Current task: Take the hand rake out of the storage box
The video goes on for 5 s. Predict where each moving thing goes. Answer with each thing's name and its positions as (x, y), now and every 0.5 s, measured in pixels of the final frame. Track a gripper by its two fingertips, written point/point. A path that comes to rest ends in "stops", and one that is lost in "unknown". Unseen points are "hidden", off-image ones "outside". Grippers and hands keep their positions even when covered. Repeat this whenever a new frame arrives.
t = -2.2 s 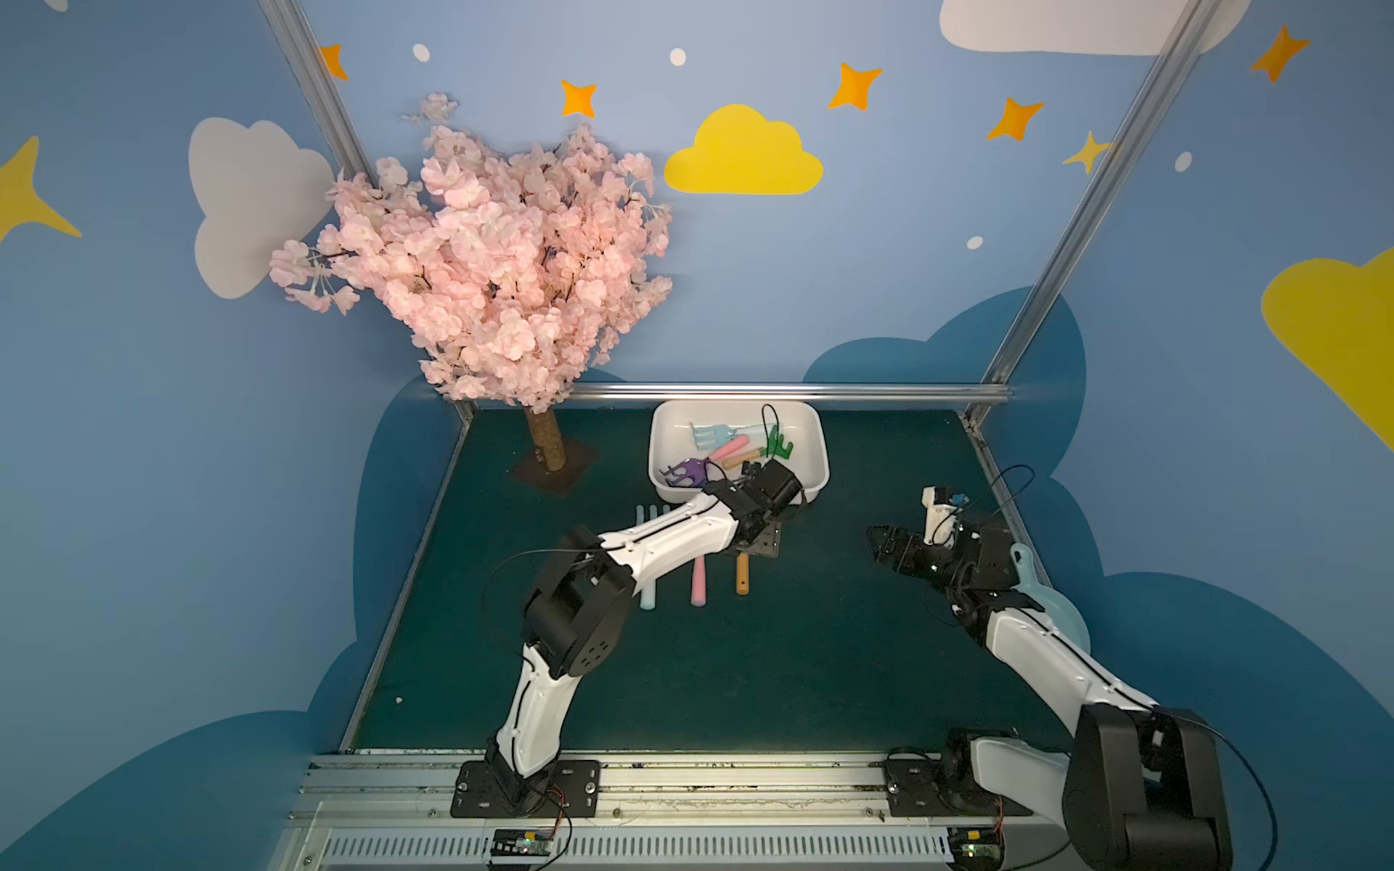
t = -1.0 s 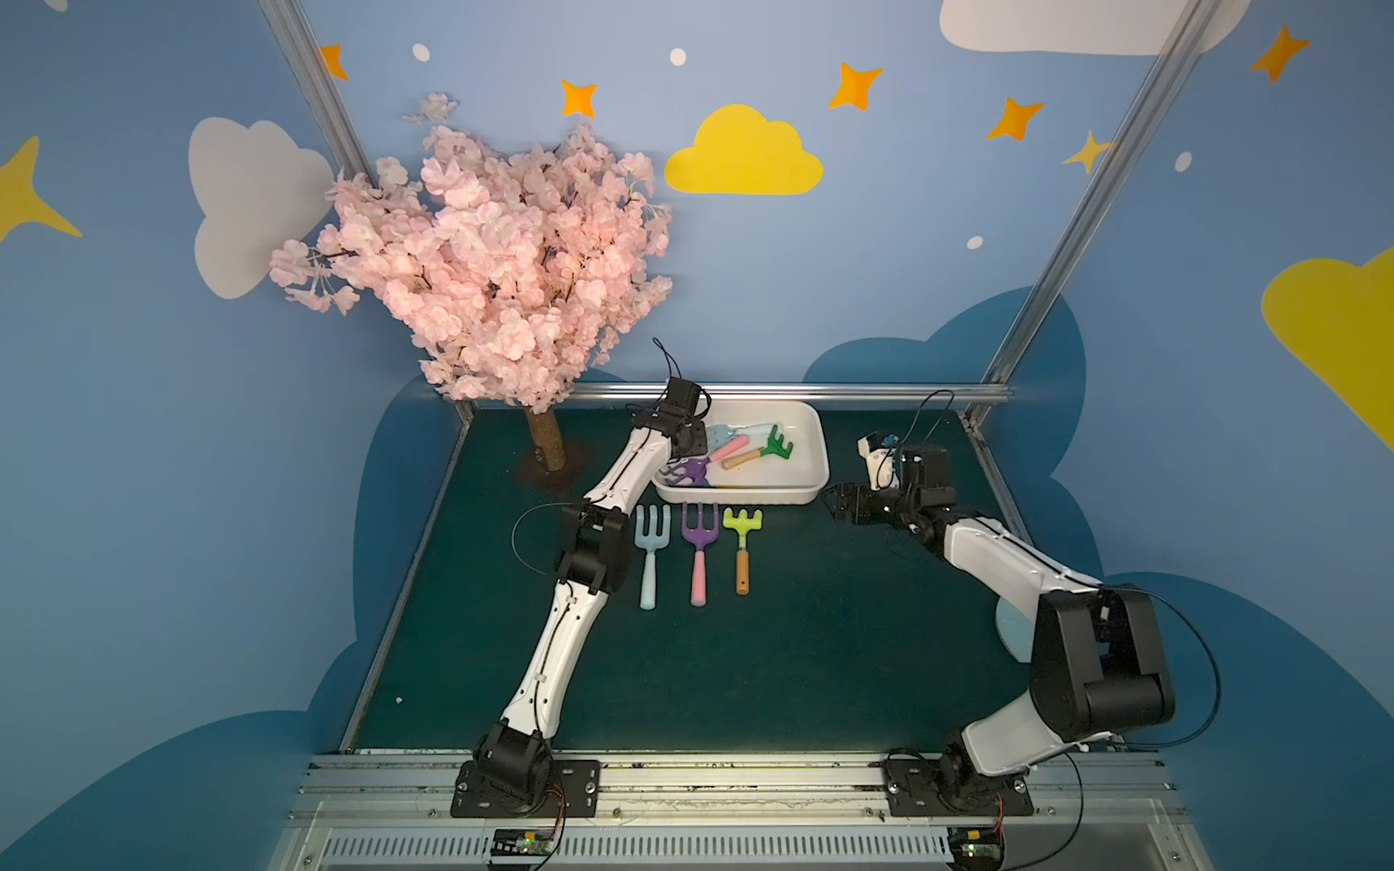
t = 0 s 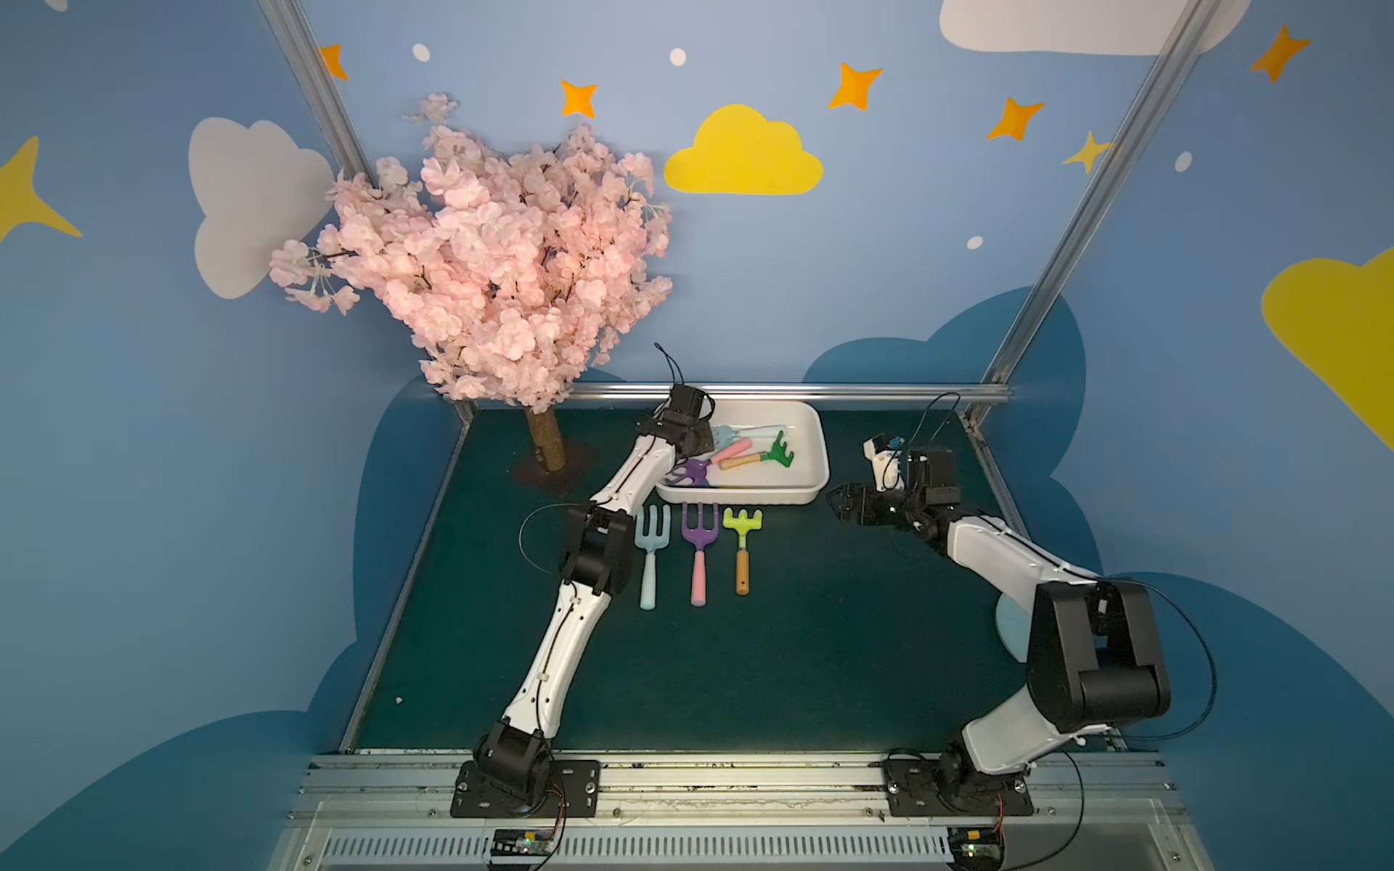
light blue hand fork: (738, 433) (741, 432) (750, 443) (752, 536) (769, 557) (797, 568) (797, 564) (792, 557) stops
left gripper: (701, 451)/(710, 449) (701, 445)/(710, 442) (703, 446)/(712, 441) (712, 523)/(719, 514) (725, 536)/(736, 520) (728, 510)/(743, 490) (710, 499)/(727, 477) (701, 489)/(718, 468) (701, 486)/(714, 466) (699, 483)/(712, 464) (684, 490)/(697, 466)
right gripper: (834, 514)/(830, 492) (833, 512)/(828, 490) (814, 525)/(805, 501) (778, 579)/(769, 557) (791, 597)/(786, 584) (806, 603)/(815, 594) (798, 592)/(808, 587) (790, 583)/(804, 579) (784, 581)/(802, 577) (780, 577)/(804, 575) (760, 527)/(749, 505)

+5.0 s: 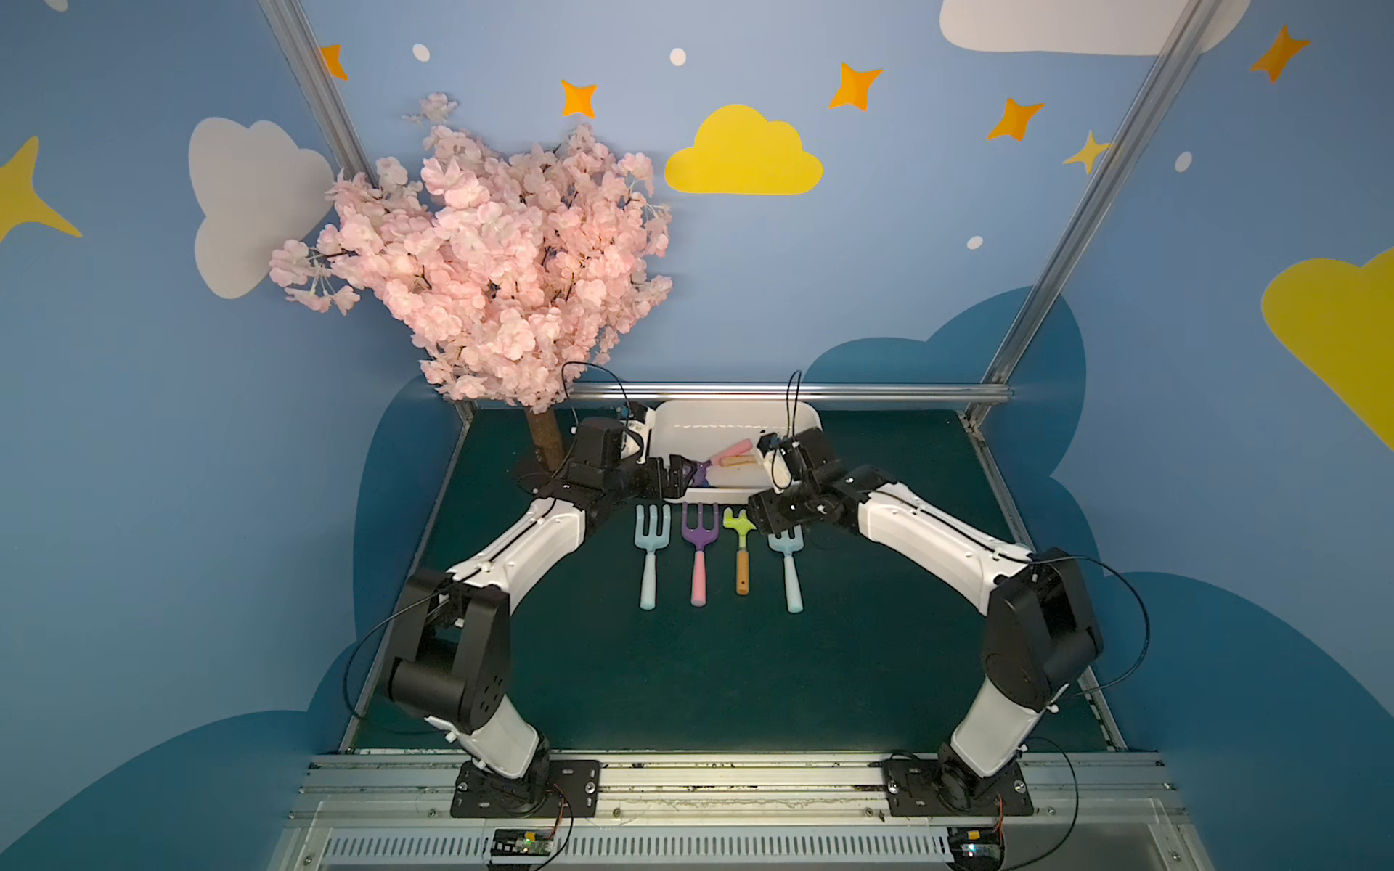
purple rake with pink handle: (706, 464) (707, 465) (708, 466) (710, 463) (723, 452) stops
left gripper: (684, 490)/(697, 466) (666, 507)/(676, 484) (652, 522)/(660, 500) stops
right gripper: (760, 527)/(749, 505) (741, 504)/(728, 488) (727, 483)/(712, 473) (735, 473)/(722, 463) (750, 463)/(739, 451) (768, 456)/(756, 444) (800, 454)/(787, 445) (812, 459)/(799, 452) (810, 460)/(797, 454) (797, 462)/(784, 458) (797, 464)/(786, 462)

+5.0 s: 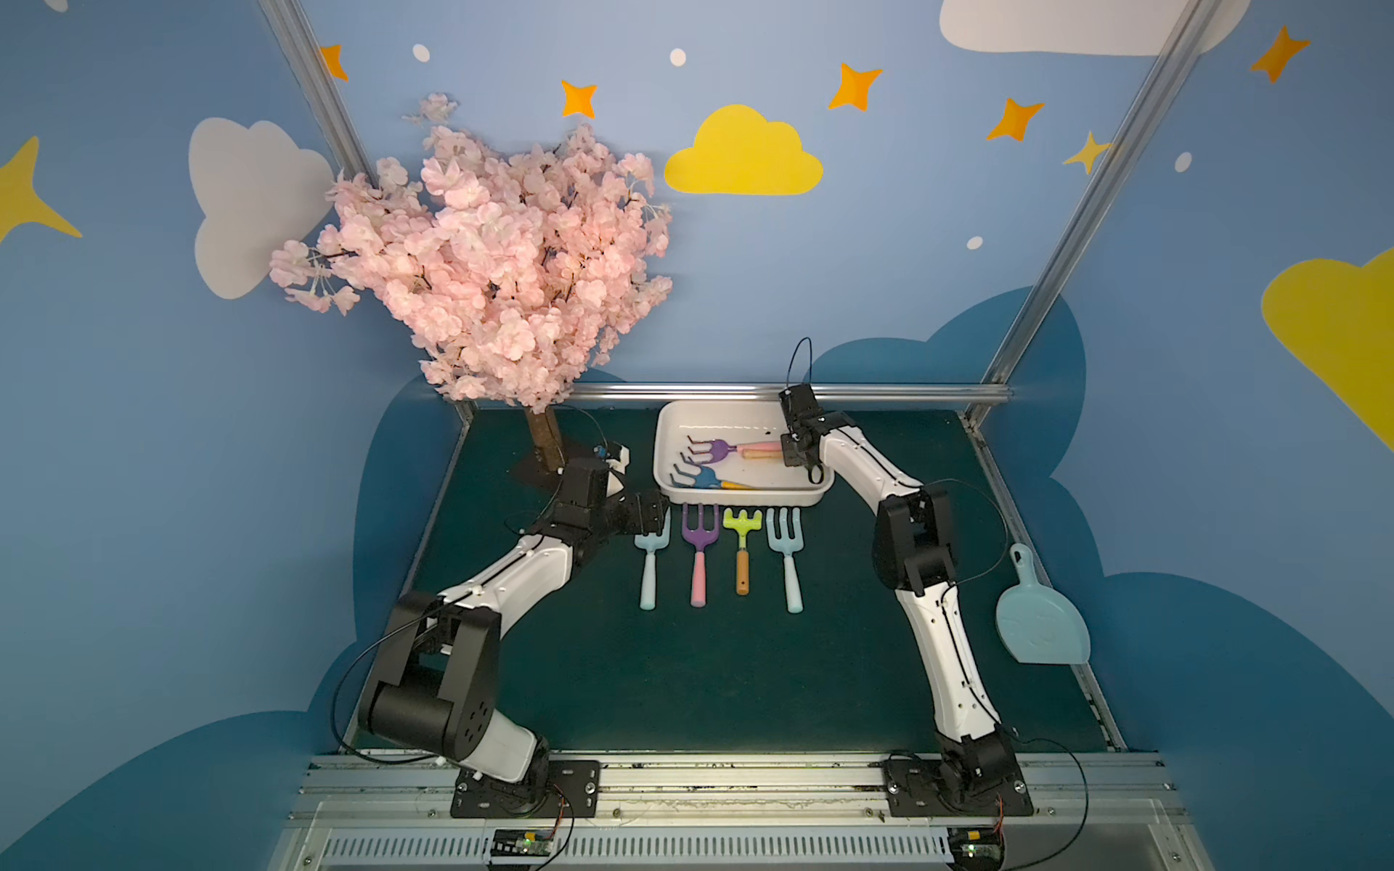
green rake with wooden handle: (784, 455) (785, 450) (782, 450) (767, 485) (762, 516) (764, 523) (732, 549) (675, 624) (643, 662) stops
left gripper: (658, 529)/(666, 507) (658, 528)/(666, 506) (665, 527)/(676, 504) (704, 542)/(719, 513) (745, 560)/(760, 538) (747, 551)/(756, 542) (721, 573)/(730, 566) (670, 654)/(679, 649) (647, 698)/(659, 693) (647, 701)/(665, 695) (649, 692)/(669, 683)
right gripper: (797, 464)/(786, 462) (801, 454)/(793, 451) (805, 449)/(799, 442) (801, 481)/(795, 472) (793, 505)/(786, 496) (797, 514)/(788, 501) (788, 520)/(778, 503) (812, 528)/(801, 506) (825, 536)/(815, 512) (813, 537)/(804, 513) (798, 528)/(789, 506)

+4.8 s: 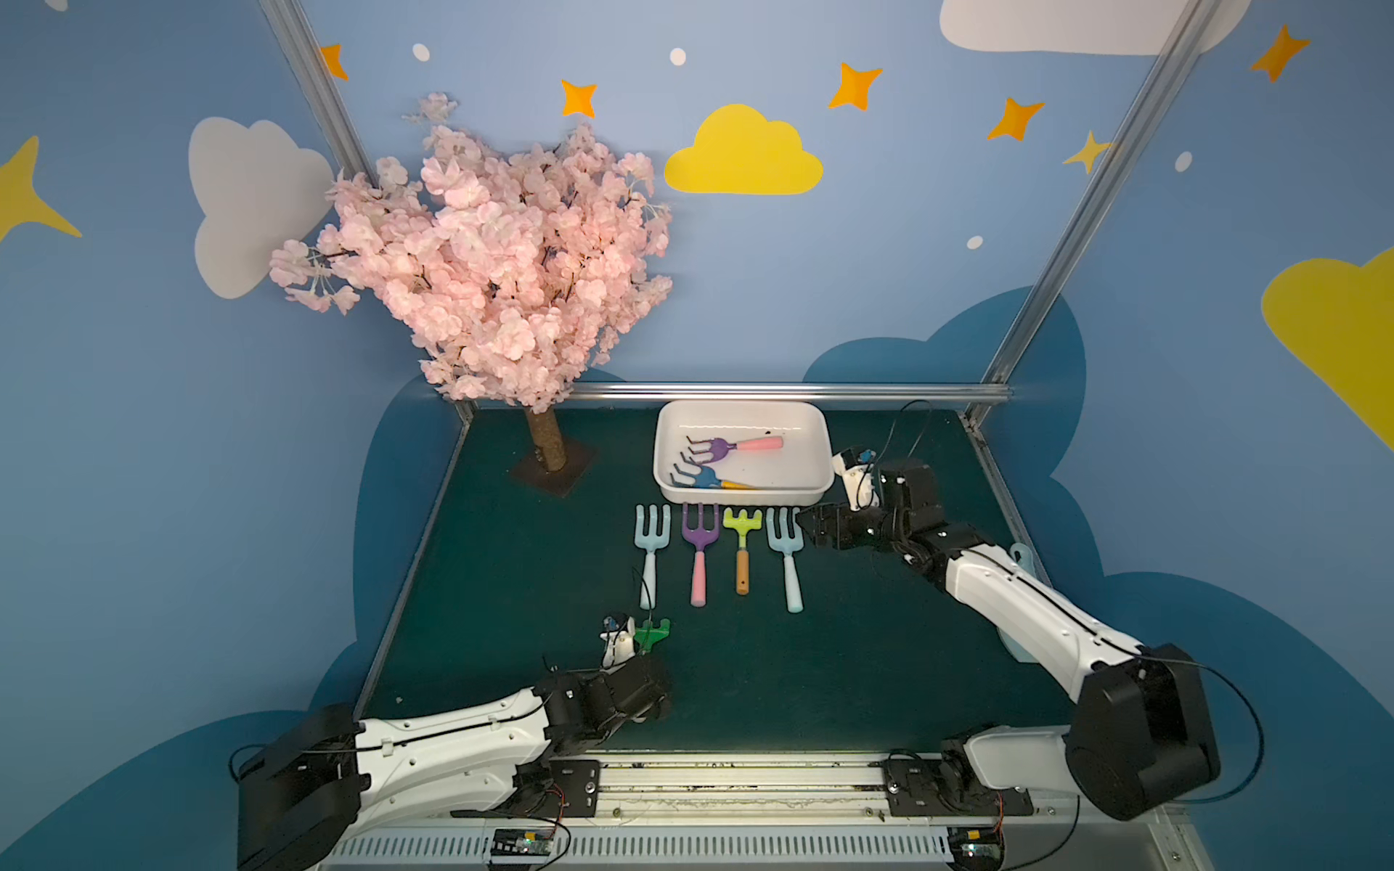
purple rake with pink handle: (732, 449) (732, 449) (732, 449) (732, 449) (732, 449) (732, 449) (729, 452) (731, 448) (747, 439) (765, 431) (758, 452)
left gripper: (647, 703)/(669, 697) (653, 675)/(670, 662) (659, 646)/(672, 628) (661, 629)/(672, 607) (660, 628)/(669, 605) (658, 627)/(666, 603) (652, 622)/(661, 596) (650, 600)/(658, 576) (659, 579)/(669, 554) (671, 559)/(683, 533) (690, 535)/(703, 510)
right gripper: (806, 538)/(797, 514) (787, 513)/(776, 493) (769, 488)/(755, 472) (758, 471)/(743, 458) (758, 466)/(744, 453) (758, 462)/(745, 449) (765, 471)/(755, 460) (763, 473)/(756, 462) (774, 474)/(767, 463) (788, 476)/(781, 466) (778, 505)/(771, 493)

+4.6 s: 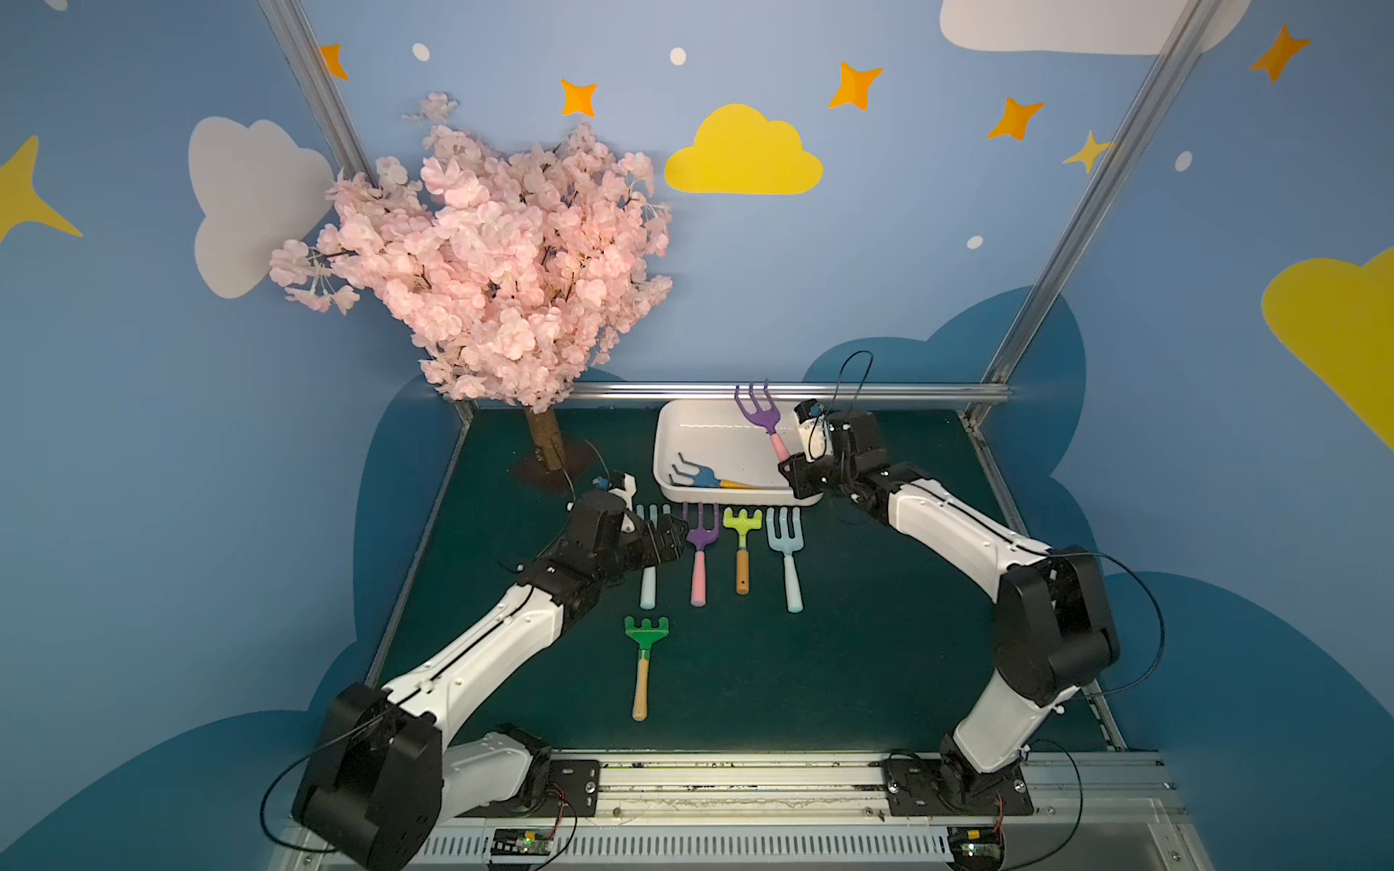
purple rake with pink handle: (769, 429) (755, 458) (741, 486) (716, 548) (698, 638) (697, 660) stops
left gripper: (673, 555)/(686, 529) (695, 530)/(707, 505) (717, 504)/(728, 482) (704, 535)/(711, 522) (687, 616)/(693, 607) (686, 635)/(693, 625) (686, 638)/(697, 621) (684, 625)/(697, 603) (673, 612)/(684, 590) (676, 506)/(687, 486) (695, 449)/(710, 439)
right gripper: (791, 477)/(784, 466) (775, 512)/(768, 500) (759, 546)/(752, 533) (757, 579)/(746, 556) (793, 587)/(782, 561) (805, 588)/(794, 563) (810, 588)/(799, 564) (799, 590)/(788, 566) (793, 579)/(784, 555) (769, 520)/(761, 498) (770, 480)/(763, 457)

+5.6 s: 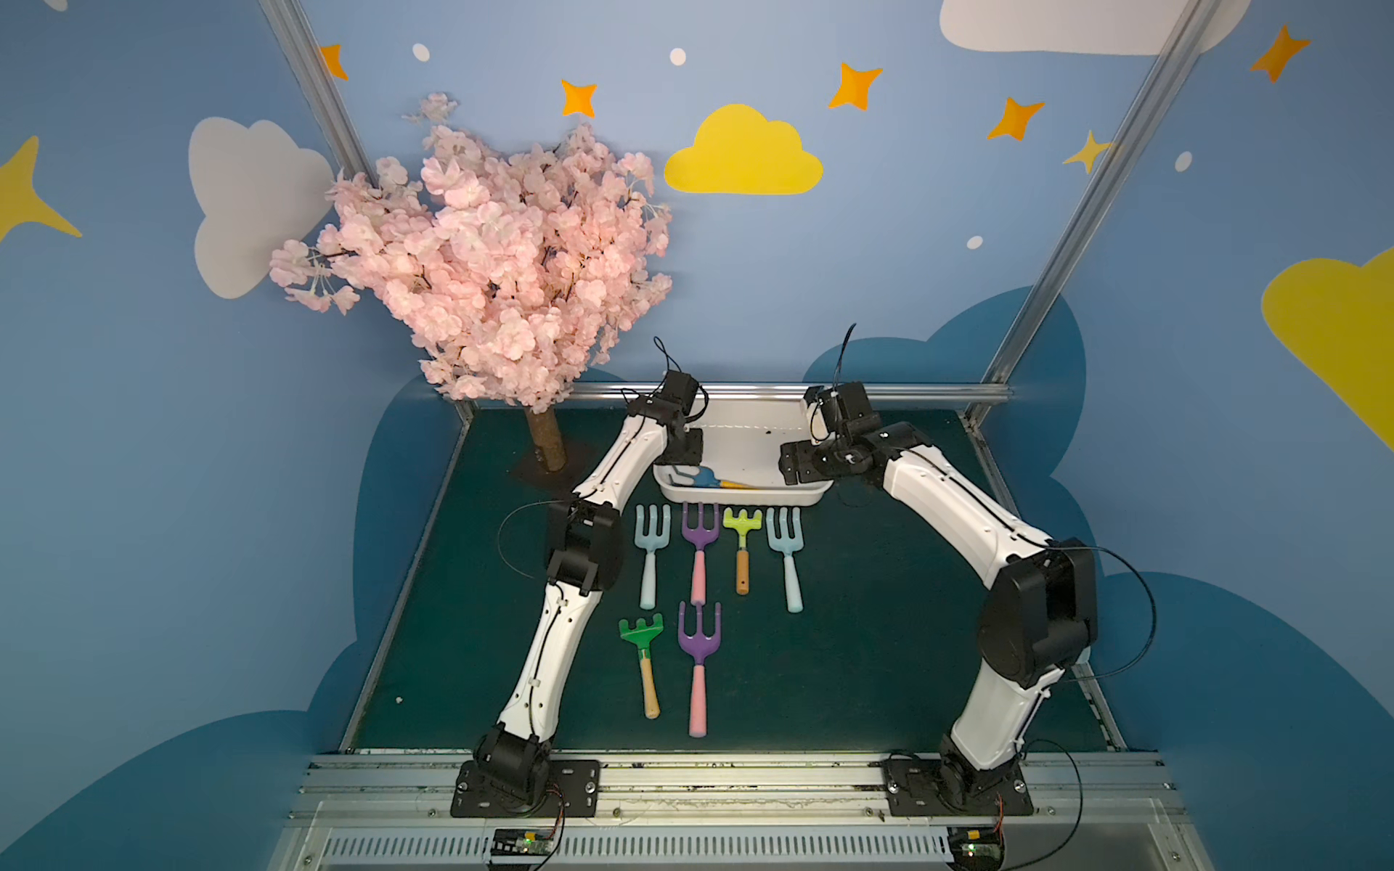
blue rake with yellow handle: (714, 479) (714, 479) (714, 479) (714, 479) (720, 482) (725, 483) (733, 477) (728, 442) (738, 442) (736, 525) (734, 560)
left gripper: (684, 464)/(701, 462) (682, 462)/(699, 459) (682, 459)/(699, 457) (682, 459)/(699, 457) (689, 467)/(704, 465) (694, 474)/(706, 472) (697, 467)/(706, 464) (689, 433)/(698, 431) (690, 425)/(699, 423) (701, 494)/(709, 488) (703, 527)/(712, 521)
right gripper: (786, 477)/(780, 453) (784, 481)/(778, 457) (789, 486)/(782, 462) (791, 499)/(784, 475) (793, 507)/(784, 483) (795, 513)/(786, 489) (801, 514)/(794, 490) (802, 508)/(793, 484) (806, 526)/(795, 504) (783, 578)/(773, 558) (769, 606)/(763, 588)

